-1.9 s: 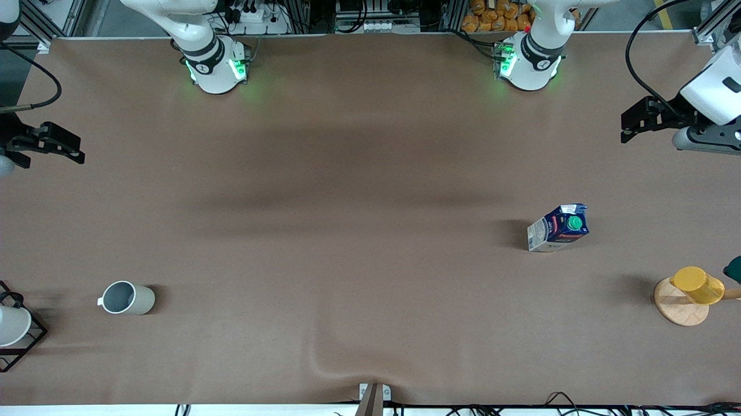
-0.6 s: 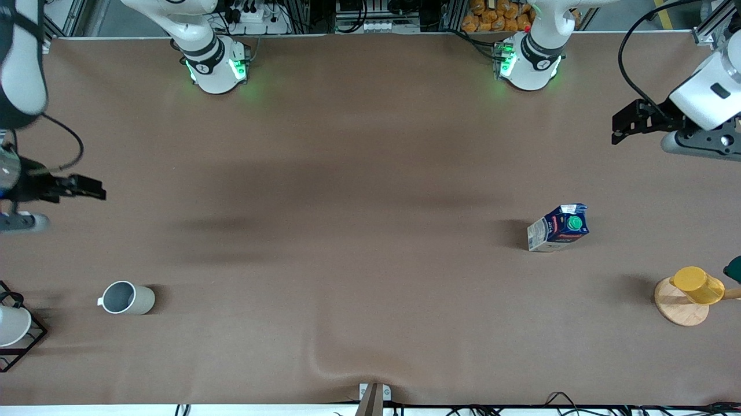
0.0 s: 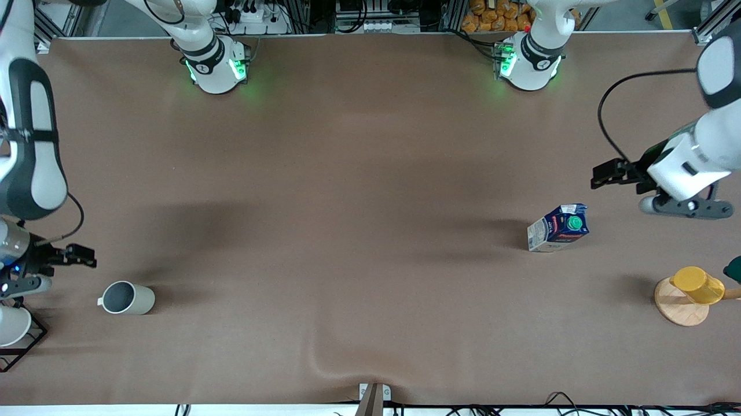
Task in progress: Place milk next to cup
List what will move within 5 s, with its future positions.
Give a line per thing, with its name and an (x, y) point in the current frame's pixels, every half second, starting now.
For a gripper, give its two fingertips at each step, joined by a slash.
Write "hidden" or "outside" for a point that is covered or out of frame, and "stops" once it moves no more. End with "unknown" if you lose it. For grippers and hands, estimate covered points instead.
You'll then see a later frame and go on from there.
grey cup: (127, 298) (127, 298) (127, 298) (128, 296) (128, 295) (134, 304) (232, 288) (316, 252) (353, 229) stops
blue and white milk carton: (557, 229) (557, 229) (557, 229) (557, 229) (557, 229) (557, 230) (566, 222) (565, 217) (562, 214) (562, 211) (549, 207)
robot's left gripper: (594, 185)/(636, 189) (579, 208)/(618, 209) (561, 227)/(597, 226) (549, 226)/(583, 225) (548, 226)/(575, 226) (555, 227)/(570, 227) (569, 217)/(583, 217) (570, 214)/(584, 212) (564, 211)/(578, 210) (563, 208)/(578, 207) (553, 206)/(567, 205)
robot's right gripper: (52, 269)/(92, 261) (71, 276)/(105, 281) (78, 281)/(110, 288) (95, 281)/(123, 289) (109, 286)/(115, 287) (115, 300)/(117, 300) (216, 290)/(218, 290) (307, 258)/(308, 257) (339, 234)/(341, 234) (340, 233)/(351, 228) (257, 253)/(294, 249)

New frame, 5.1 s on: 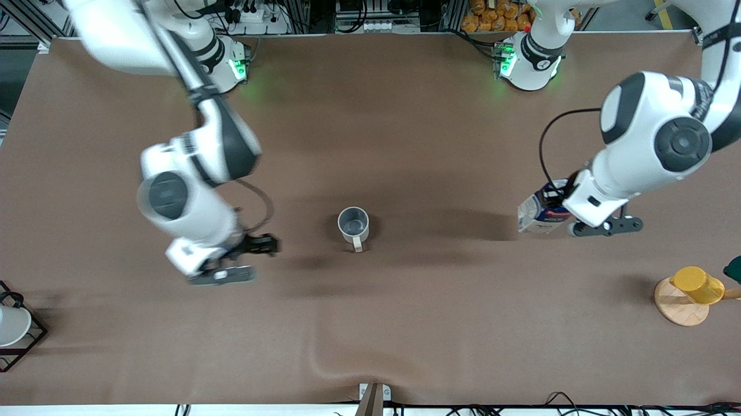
blue and white milk carton: (546, 207) (477, 178) hidden hidden (357, 181) (360, 191) (353, 192) stops
robot's left gripper: (547, 204)/(561, 202) (473, 166)/(488, 164) (399, 158)/(414, 157) (366, 167)/(380, 167) (347, 171)/(361, 171) (352, 184)/(365, 183) (344, 187)/(357, 185) (340, 188)/(363, 185) (334, 185)/(370, 181) (425, 178)/(467, 168) (509, 184)/(555, 180)
robot's right gripper: (235, 255)/(273, 252) (134, 244)/(174, 240) (43, 187)/(91, 184) outside/(51, 147) (8, 139)/(56, 141) stops

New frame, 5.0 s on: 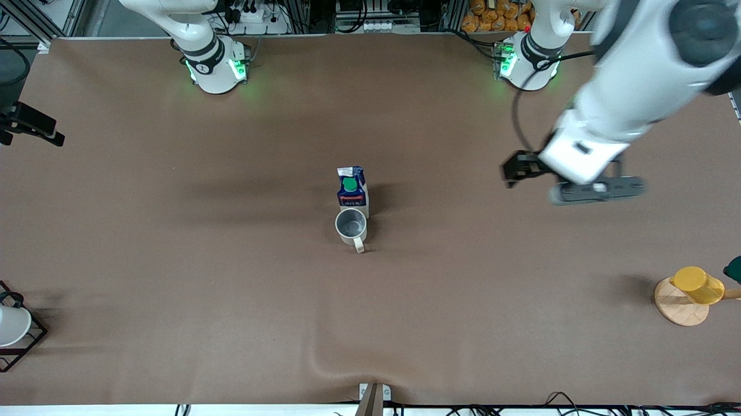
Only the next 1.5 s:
robot's left gripper: (509, 184)/(555, 180) (578, 169)/(626, 168) (626, 156)/(675, 158) (632, 145)/(683, 147)

